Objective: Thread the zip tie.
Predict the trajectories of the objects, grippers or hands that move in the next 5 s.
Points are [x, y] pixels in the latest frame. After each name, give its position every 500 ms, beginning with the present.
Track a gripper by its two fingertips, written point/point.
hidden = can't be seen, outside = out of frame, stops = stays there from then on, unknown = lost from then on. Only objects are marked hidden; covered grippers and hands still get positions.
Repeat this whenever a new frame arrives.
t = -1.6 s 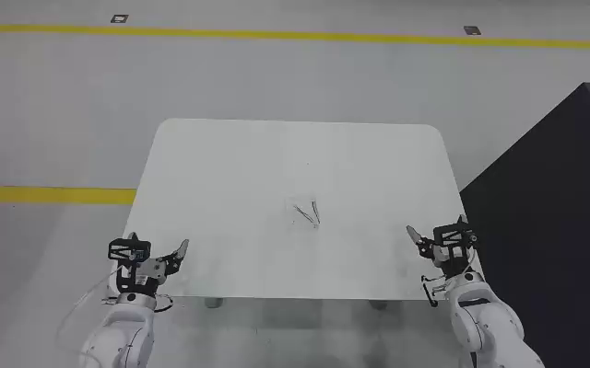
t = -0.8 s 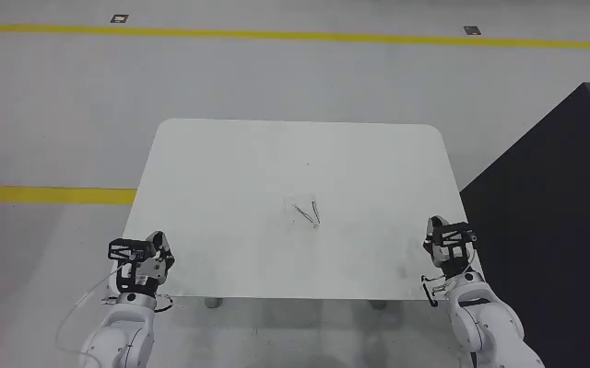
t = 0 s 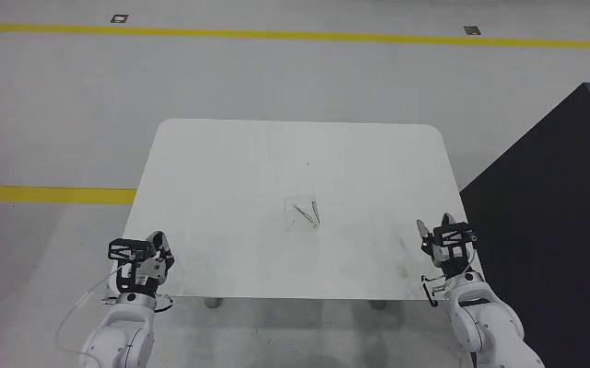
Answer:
robot's left gripper: [163, 233]/[164, 233] [144, 233]/[181, 236] [131, 236]/[190, 241] stops
robot's right gripper: [414, 222]/[444, 216] [418, 220]/[439, 216] [348, 219]/[398, 191] [323, 218]/[369, 187] [323, 218]/[369, 187] [301, 221]/[349, 184] [278, 198]/[330, 174] [295, 196]/[345, 168] [292, 202]/[324, 179] [300, 213]/[320, 198] [302, 220]/[320, 206]

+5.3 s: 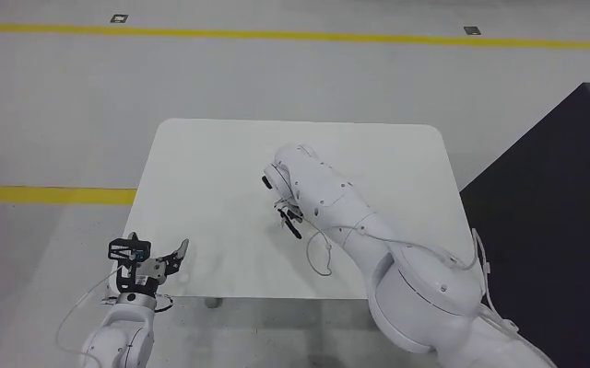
robot's right gripper: [298, 222]/[315, 210] [296, 222]/[315, 208] [290, 212]/[311, 201] [302, 205]/[328, 199] [309, 213]/[342, 207] [318, 202]/[319, 202] [329, 206]/[329, 205] [335, 197]/[336, 196] [320, 196]/[320, 196] [304, 215]/[321, 202] [310, 220]/[327, 207]

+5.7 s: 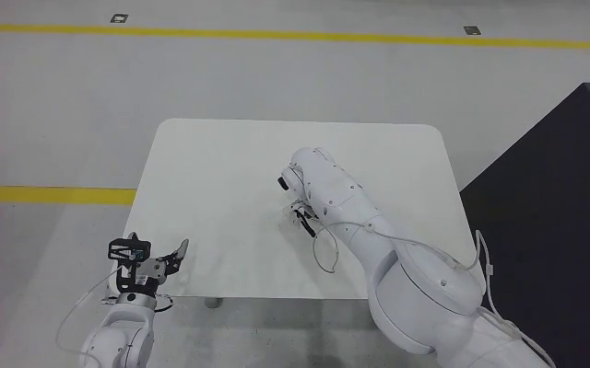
black zip tie: [311, 212] [308, 208] [305, 200] [303, 188] [297, 184] [286, 190] [283, 195] [281, 200] [273, 209] [266, 224] [258, 241]
robot's right gripper: [319, 217]/[321, 216] [317, 215]/[320, 213] [315, 206]/[316, 206] [312, 194]/[313, 193] [302, 190]/[302, 190] [297, 193]/[298, 192] [294, 202]/[294, 202] [281, 216]/[282, 216] [281, 217]/[281, 217] [278, 214]/[278, 214] [268, 249]/[268, 249]

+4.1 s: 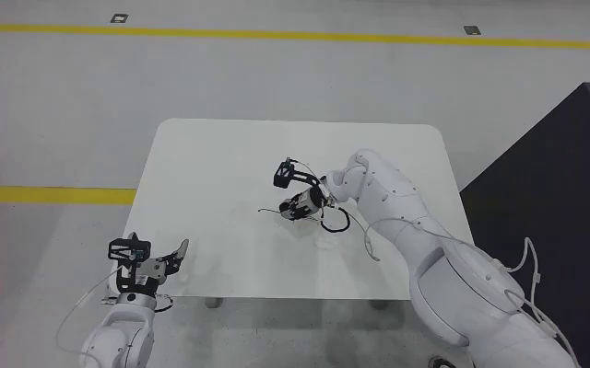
black zip tie: [272, 211] [264, 228] [258, 240] [254, 237] [244, 241] [251, 244] [282, 231] [314, 218] [312, 219] [303, 224] [293, 228]
robot's left gripper: [131, 236]/[190, 241] [131, 236]/[190, 241] [131, 236]/[190, 241] [131, 236]/[190, 241] [131, 236]/[190, 241] [131, 236]/[190, 241] [131, 236]/[190, 241] [131, 236]/[190, 241] [131, 236]/[190, 241] [179, 247]/[226, 267] [196, 253]/[232, 263]
robot's right gripper: [281, 217]/[281, 217] [272, 217]/[272, 216] [267, 244]/[267, 244] [267, 245]/[267, 244] [255, 256]/[255, 256] [256, 258]/[256, 258] [276, 244]/[276, 244] [329, 230]/[329, 231] [329, 231]/[329, 231] [320, 231]/[320, 231] [302, 243]/[302, 243]

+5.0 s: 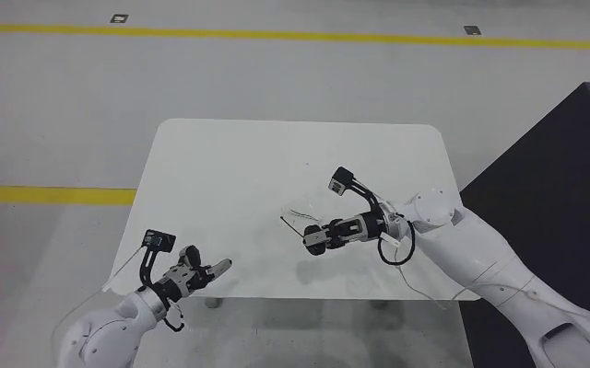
black zip tie: [293, 228] [285, 239] [277, 249] [274, 253] [274, 252] [275, 252] [276, 253] [276, 254] [279, 259] [281, 261] [283, 263]
robot's left gripper: [196, 253]/[232, 263] [258, 271]/[248, 266] [276, 254]/[276, 251] [274, 246]/[274, 245] [270, 243]/[270, 241] [268, 241]/[268, 239] [266, 240]/[266, 238] [265, 239]/[265, 239] [266, 244]/[266, 244] [271, 248]/[271, 248] [271, 248]/[271, 248]
robot's right gripper: [302, 243]/[302, 243] [293, 259]/[293, 259] [285, 262]/[285, 262] [280, 264]/[280, 264] [280, 264]/[280, 264] [282, 266]/[282, 266] [283, 265]/[283, 265] [283, 264]/[284, 264] [298, 251]/[295, 261] [287, 244]/[289, 261] [276, 261]/[277, 267]

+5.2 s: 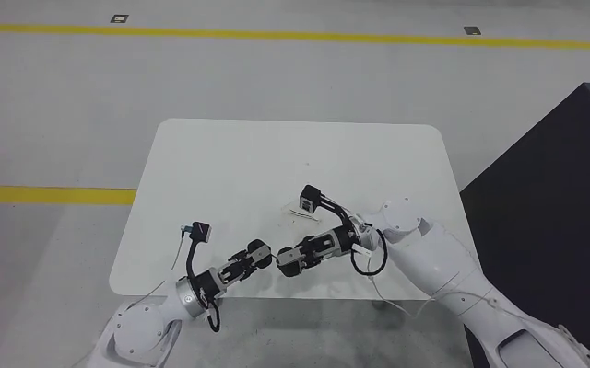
black zip tie: [283, 263] [283, 263] [283, 264] [283, 264] [283, 265] [290, 252] [336, 221] [360, 198] [376, 190] [380, 189] [370, 188]
robot's left gripper: [270, 247]/[270, 247] [269, 248]/[269, 248] [270, 249]/[270, 249] [271, 248]/[271, 248] [270, 250]/[270, 250] [247, 242]/[247, 240] [245, 249]/[243, 243] [245, 249]/[243, 243] [245, 249]/[243, 243] [274, 226]/[298, 234] [286, 223]/[311, 231]
robot's right gripper: [277, 261]/[278, 266] [276, 261]/[276, 264] [276, 258]/[276, 261] [274, 261]/[274, 262] [274, 262]/[274, 263] [284, 252]/[284, 252] [330, 219]/[330, 219] [354, 195]/[354, 195] [375, 186]/[375, 186] [375, 186]/[375, 186] [368, 179]/[368, 178]

